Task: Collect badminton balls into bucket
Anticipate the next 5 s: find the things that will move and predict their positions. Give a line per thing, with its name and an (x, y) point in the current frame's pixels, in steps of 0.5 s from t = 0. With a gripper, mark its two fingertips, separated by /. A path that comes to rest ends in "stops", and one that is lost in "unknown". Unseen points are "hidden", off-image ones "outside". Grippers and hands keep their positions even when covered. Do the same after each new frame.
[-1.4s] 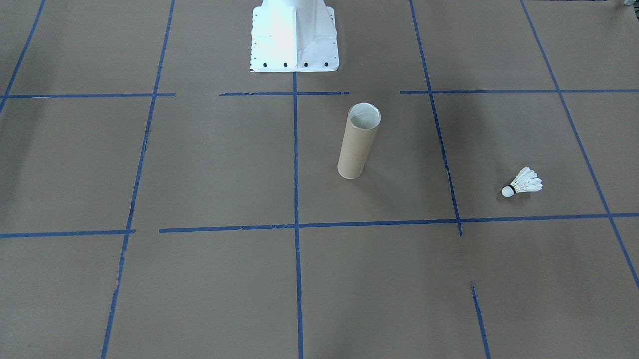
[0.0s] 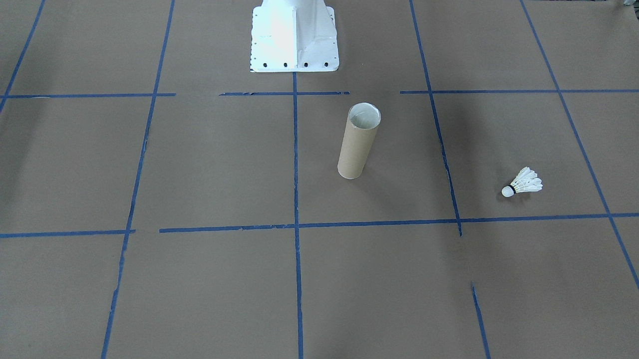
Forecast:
white feather shuttlecock: (523, 183) (523, 183) (523, 183) (523, 183) (523, 183) (522, 182) (516, 176) (503, 150) (489, 125) (474, 111) (455, 109)
black two-finger gripper: outside outside outside (550, 179)/(548, 173) (531, 183)/(530, 178) (514, 186)/(513, 181) (507, 181)/(506, 177) (494, 153)/(493, 149) (482, 125)/(480, 121) (466, 110)/(464, 105) (443, 109)/(443, 103)

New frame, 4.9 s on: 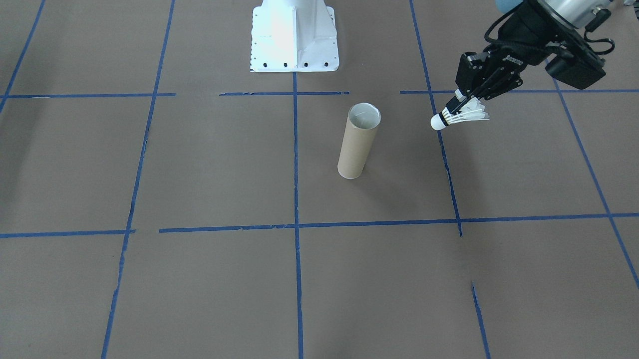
white feather shuttlecock: (462, 112) (436, 103) (409, 95) (385, 89) (379, 99) (372, 109) (367, 117) stops
black two-finger gripper: (451, 111)/(450, 105) (423, 105)/(425, 100) (395, 99)/(399, 95) (371, 95)/(377, 92) (365, 100)/(375, 98) (359, 106)/(372, 103) (352, 106)/(373, 104) (340, 95)/(384, 91) (392, 104)/(435, 96) (490, 128)/(516, 114) (588, 153)/(598, 132)

